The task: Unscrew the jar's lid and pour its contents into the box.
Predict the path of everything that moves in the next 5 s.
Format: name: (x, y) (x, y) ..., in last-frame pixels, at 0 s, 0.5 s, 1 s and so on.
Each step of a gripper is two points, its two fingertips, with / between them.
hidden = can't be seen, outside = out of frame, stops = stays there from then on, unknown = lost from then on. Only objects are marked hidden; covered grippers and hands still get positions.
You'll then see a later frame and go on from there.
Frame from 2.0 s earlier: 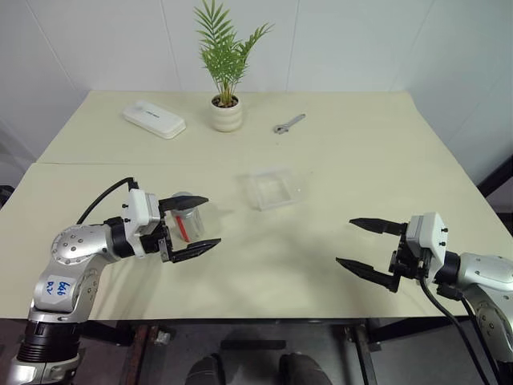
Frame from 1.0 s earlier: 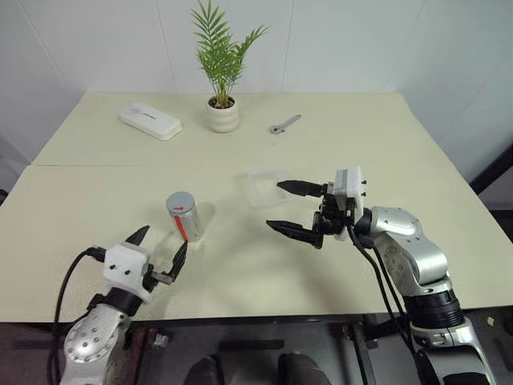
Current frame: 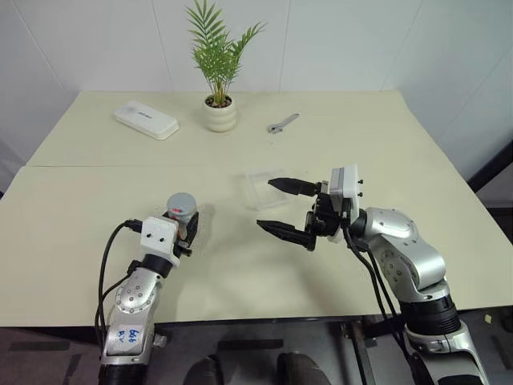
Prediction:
silver jar with red stripe: (185, 220) (204, 212) (224, 214) (229, 213) (230, 215) (233, 223) (232, 221) stops
gray lid with red arrow: (182, 205) (200, 193) (220, 197) (226, 196) (227, 196) (232, 204) (230, 201) (227, 198) stops
left gripper: (172, 209)/(198, 212) (196, 197)/(219, 207) (215, 202)/(235, 221) (220, 202)/(240, 221) (221, 201)/(242, 221) (232, 208)/(247, 231) (229, 206)/(246, 228) stops
right gripper: (267, 182)/(256, 221) (240, 164)/(225, 201) (207, 173)/(188, 209) (219, 171)/(198, 206) (213, 179)/(203, 208) (209, 190)/(210, 223) (206, 181)/(205, 220) (203, 172)/(200, 217) (231, 163)/(226, 203) (267, 155)/(261, 190) (240, 157)/(237, 196)

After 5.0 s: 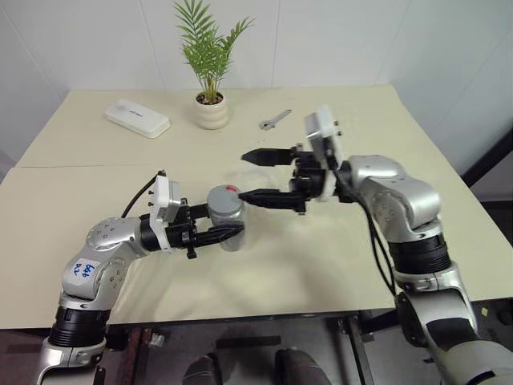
silver jar with red stripe: (228, 221) (229, 222) (228, 221) (224, 217) (225, 220) (227, 222) (228, 224) (224, 225) (223, 217) (234, 184) (248, 154)
gray lid with red arrow: (225, 200) (226, 201) (224, 199) (220, 197) (222, 199) (224, 201) (225, 203) (286, 157) (341, 216) stops
left gripper: (227, 205)/(244, 227) (228, 206)/(245, 228) (226, 205)/(244, 227) (222, 203)/(240, 224) (224, 205)/(241, 226) (226, 207)/(243, 228) (228, 209)/(244, 230) (224, 211)/(240, 231) (223, 205)/(239, 223) (232, 173)/(250, 186) (245, 145)/(264, 153)
right gripper: (240, 157)/(237, 196) (204, 172)/(199, 214) (214, 172)/(207, 212) (244, 161)/(237, 199) (231, 170)/(227, 205) (219, 179)/(217, 211) (209, 186)/(208, 215) (276, 141)/(268, 159) (345, 197)/(325, 209) (335, 191)/(314, 209) (325, 187)/(305, 208)

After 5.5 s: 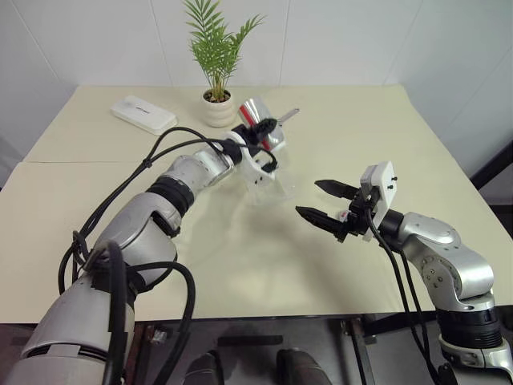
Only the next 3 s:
silver jar with red stripe: (261, 125) (246, 124) (173, 143) (106, 176) (88, 190) (85, 190) (77, 194)
left gripper: (258, 118)/(277, 121) (243, 118)/(261, 119) (166, 139)/(188, 148) (95, 171)/(122, 171) (92, 187)/(120, 192) (119, 194)/(144, 216) (154, 205)/(172, 244)
right gripper: (314, 182)/(295, 207) (313, 182)/(294, 206) (313, 188)/(296, 215) (310, 186)/(295, 216) (311, 185)/(297, 215) (317, 185)/(307, 218) (327, 190)/(321, 228)

